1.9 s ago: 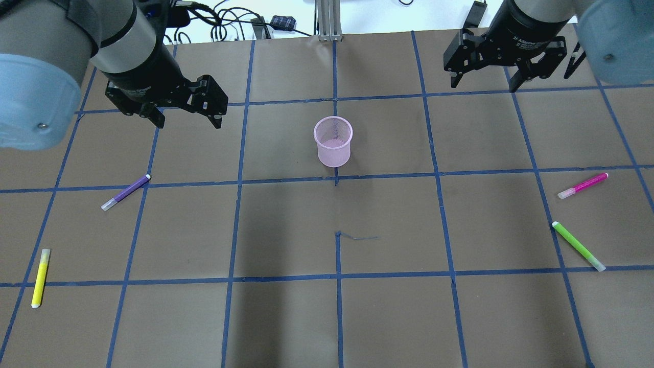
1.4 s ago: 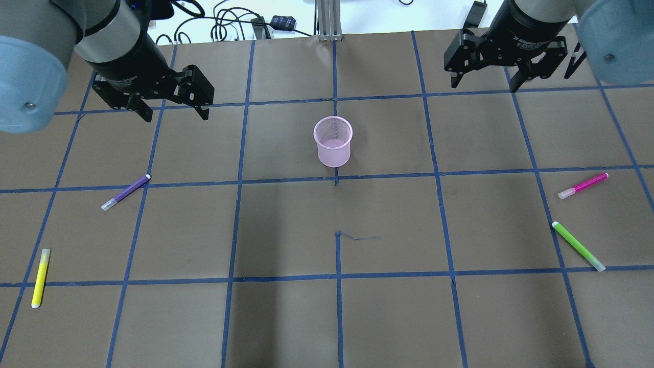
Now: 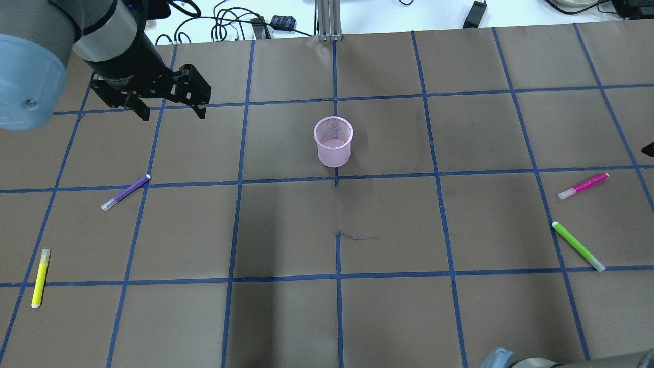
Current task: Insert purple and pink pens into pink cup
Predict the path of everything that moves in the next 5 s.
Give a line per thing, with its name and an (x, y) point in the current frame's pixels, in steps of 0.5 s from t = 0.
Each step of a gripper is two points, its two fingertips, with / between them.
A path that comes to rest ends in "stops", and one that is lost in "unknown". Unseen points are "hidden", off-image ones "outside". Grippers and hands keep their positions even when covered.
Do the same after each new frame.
pink pen: (583, 185) (583, 185) (583, 185) (583, 185) (583, 185) (580, 183) (590, 167) (572, 140) (492, 106) (404, 98) (360, 110)
robot's left gripper: (152, 117)/(203, 115) (151, 119)/(202, 117) (136, 144)/(179, 150) (120, 155)/(151, 172) (142, 162)/(161, 183) (146, 162)/(161, 185) (143, 163)/(159, 186) (144, 168)/(159, 189) (140, 169)/(154, 191) (141, 174)/(151, 189) (143, 178)/(146, 182)
robot's right gripper: outside (642, 160)/(631, 128) (606, 169)/(590, 139) (604, 183)/(584, 156) (607, 186)/(588, 160) (601, 180)/(592, 167) (608, 173)/(604, 168) (613, 128)/(610, 122) (512, 102)/(510, 95) (417, 94)/(417, 87) (365, 113)/(366, 106)

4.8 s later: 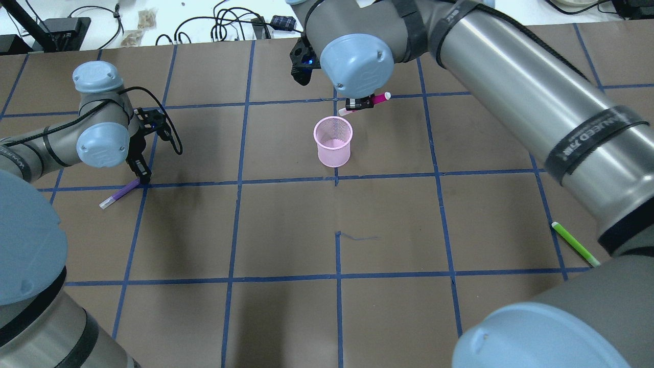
purple pen: (124, 191) (119, 184) (121, 167) (127, 145) (203, 123) (267, 105) (303, 87) (323, 86) (325, 94) (314, 100) (317, 108)
pink pen: (365, 104) (350, 121) (341, 133) (335, 141) stops
robot's left gripper: (143, 178)/(147, 184) (141, 174)/(144, 178) (133, 151)/(136, 155) (143, 125)/(147, 130) (207, 95)/(213, 99) (272, 76)/(279, 75) (297, 60)/(303, 58) (315, 59)/(321, 57) (322, 70)/(328, 69) (307, 77)/(313, 76) (311, 83)/(317, 83)
robot's right gripper: (374, 104)/(375, 98) (357, 124)/(358, 118) (352, 130)/(354, 118) (371, 103)/(382, 67) (450, 71)/(477, 40) (463, 86)/(514, 72) (453, 87)/(508, 83) (451, 81)/(508, 79) (447, 84)/(502, 83) (442, 91)/(496, 90) (441, 94)/(494, 93)

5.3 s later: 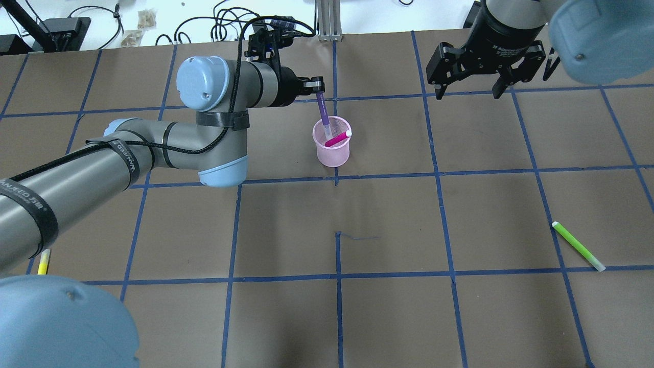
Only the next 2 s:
purple pen: (324, 113) (326, 124) (330, 135) stops
robot's left gripper: (316, 88)/(323, 87) (318, 97)/(326, 96) (301, 93)/(333, 90) (257, 83)/(292, 74) (171, 106)/(217, 101)

